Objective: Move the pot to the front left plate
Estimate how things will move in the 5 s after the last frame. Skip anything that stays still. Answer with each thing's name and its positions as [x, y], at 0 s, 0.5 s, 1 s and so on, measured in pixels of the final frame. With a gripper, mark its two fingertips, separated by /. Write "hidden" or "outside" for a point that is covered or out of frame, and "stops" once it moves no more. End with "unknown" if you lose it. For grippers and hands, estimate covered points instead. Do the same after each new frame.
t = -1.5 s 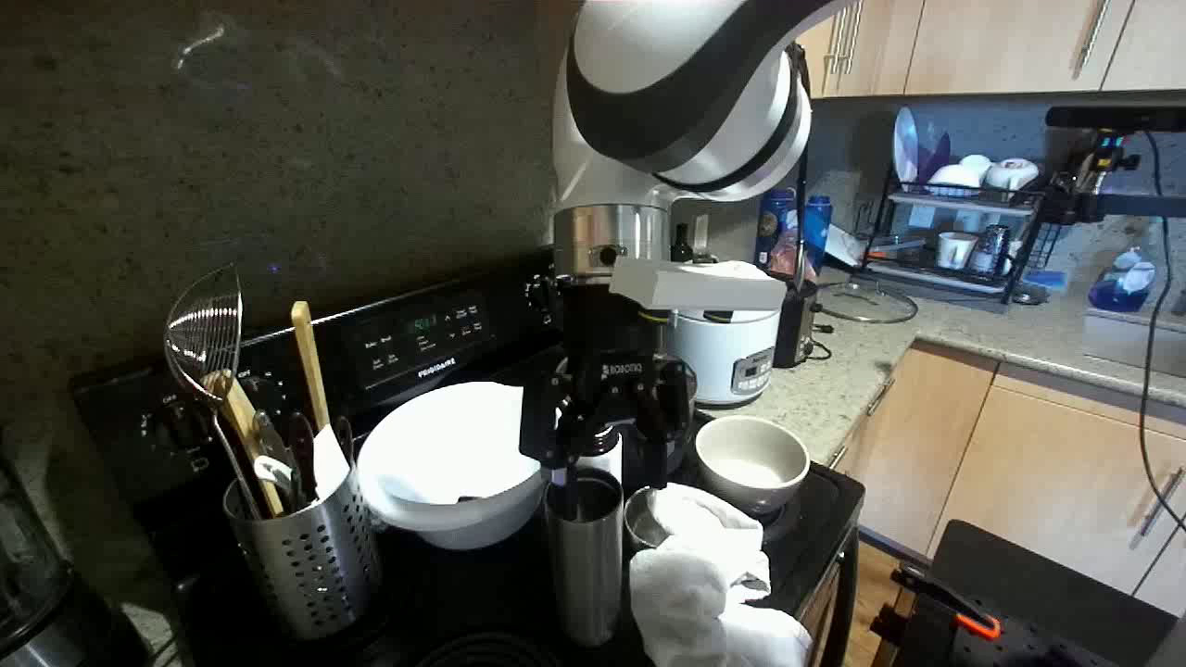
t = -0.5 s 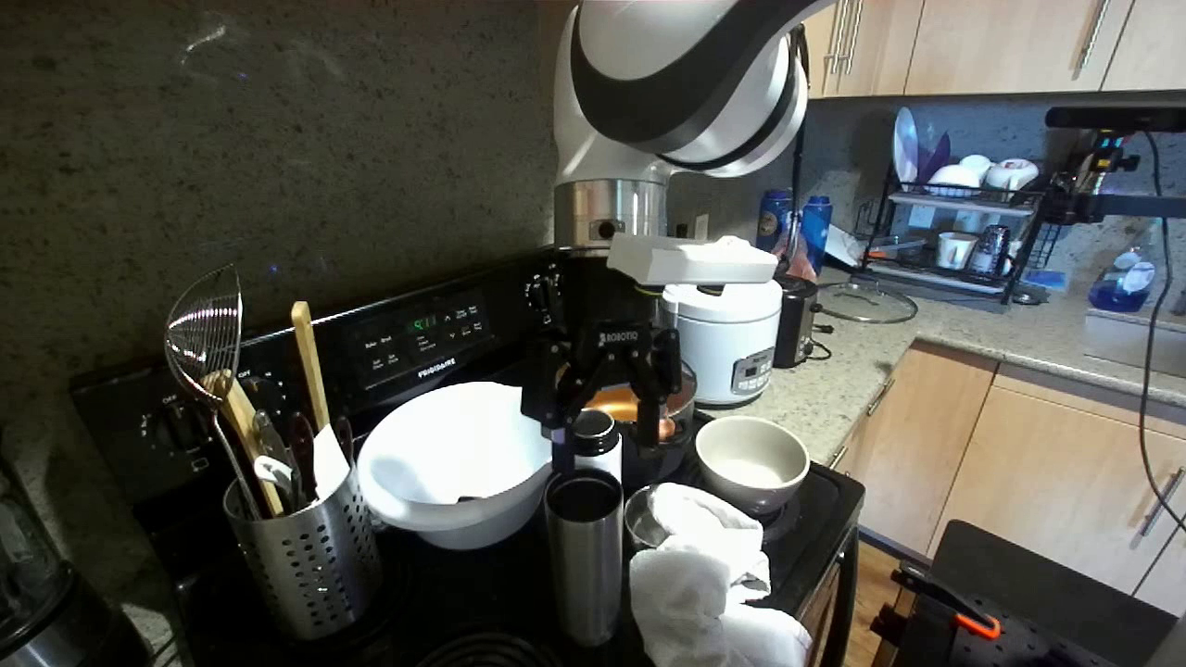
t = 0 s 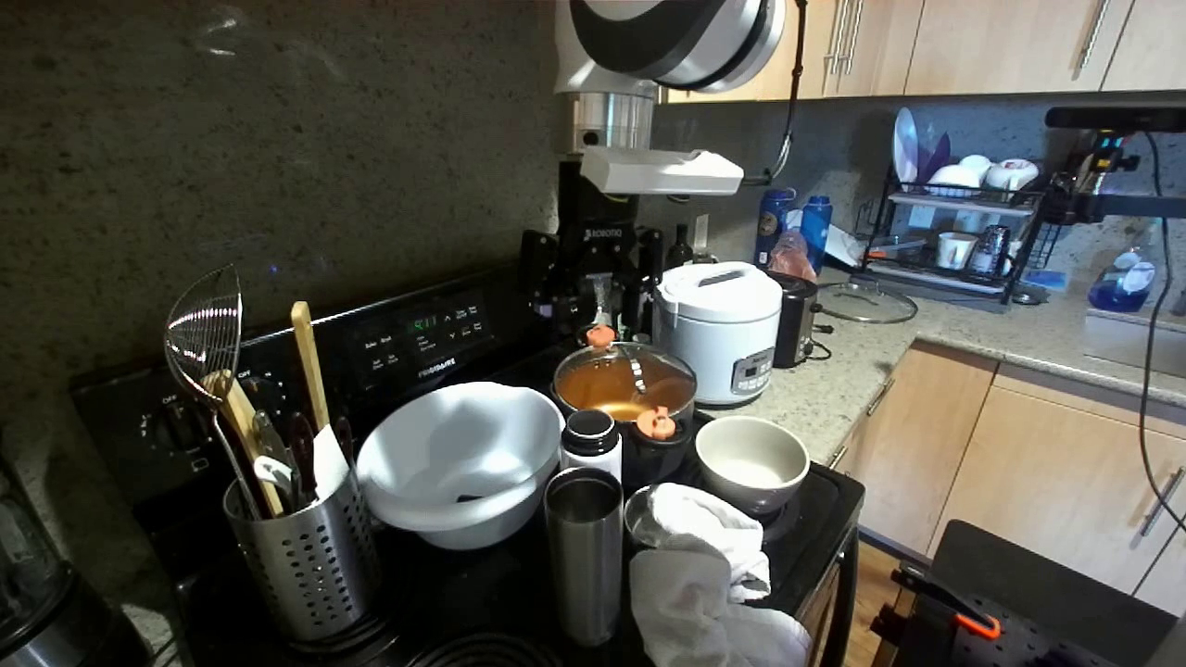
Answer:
gripper: [624, 328]/[553, 339] [614, 319]/[555, 330] [617, 332]/[564, 346] [638, 325]/[585, 340] [650, 331]/[598, 347] [658, 353]/[608, 368] [646, 366]/[621, 373] [632, 368]/[624, 370] [626, 368]/[618, 370] stops

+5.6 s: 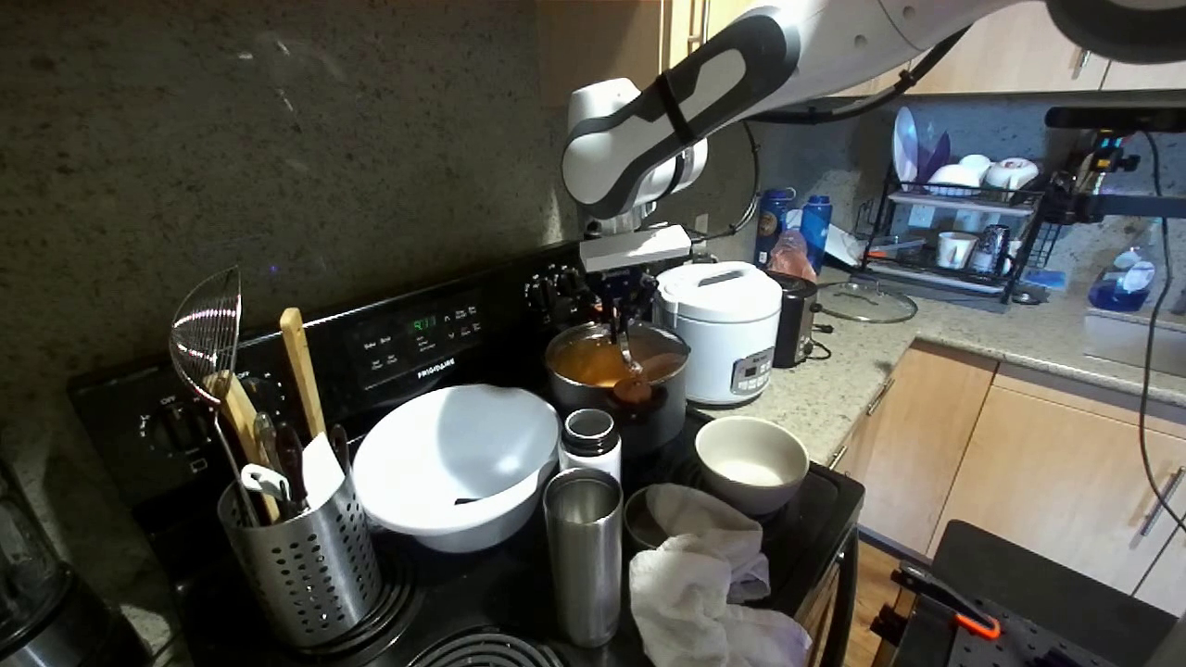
dark pot with glass lid: [617, 385] [606, 364] [595, 342] [586, 323] [578, 307] [572, 294] [567, 309] [559, 337] [549, 365] [530, 392] [510, 434]
gripper: [624, 339]/[615, 340] [612, 309]/[603, 310] [603, 288]/[594, 290] [590, 263]/[581, 264] [585, 242]/[575, 244] [581, 218]/[570, 220] [576, 229]/[565, 231] [570, 251]/[558, 254] [559, 263]/[546, 266] [531, 268]/[517, 273] [518, 293]/[503, 299]

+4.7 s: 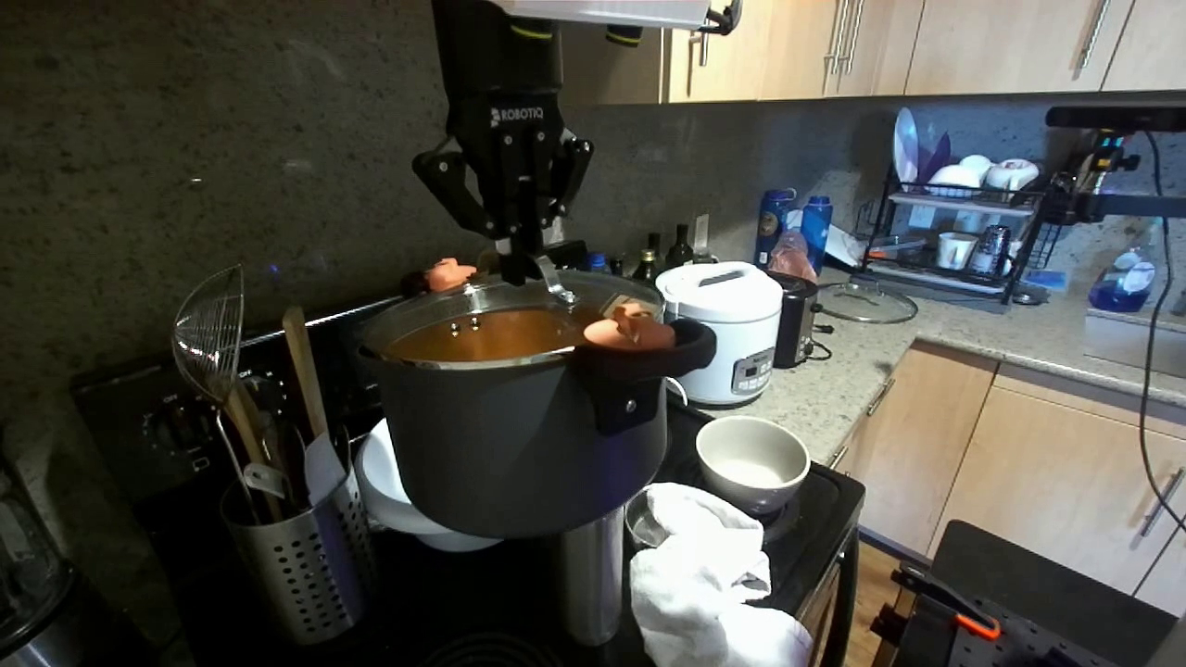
dark pot with glass lid: [523, 400] [505, 450] [486, 500] [472, 549] [469, 591] [474, 622] [479, 641] [482, 651] [483, 663] [468, 662] [470, 656]
gripper: [527, 276]/[512, 281] [511, 307]/[496, 313] [490, 355]/[474, 363] [474, 405]/[458, 416] [480, 462]/[465, 474] [483, 526]/[467, 542] [486, 572]/[471, 590] [490, 607]/[476, 625] [483, 637]/[470, 655] [468, 633]/[454, 650] [476, 609]/[465, 624]

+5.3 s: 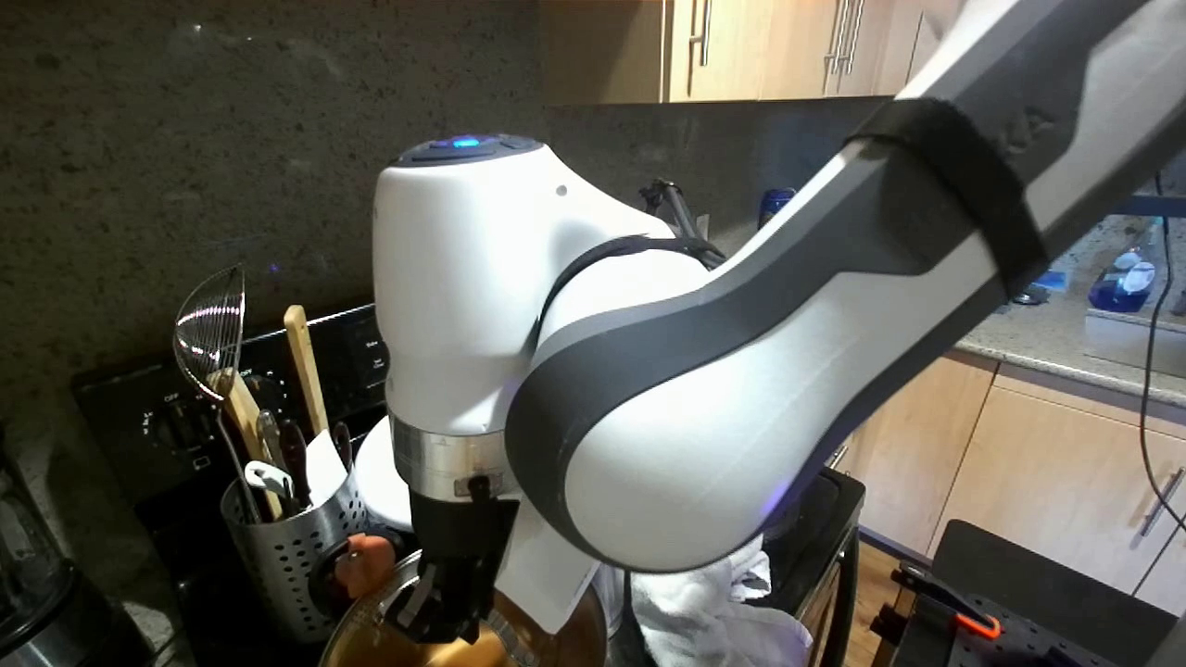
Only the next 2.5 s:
gripper: [476, 614]/[465, 629] [474, 611]/[460, 630] [471, 547]/[410, 613] [466, 487]/[377, 559] [484, 412]/[391, 462] [511, 381]/[420, 423]

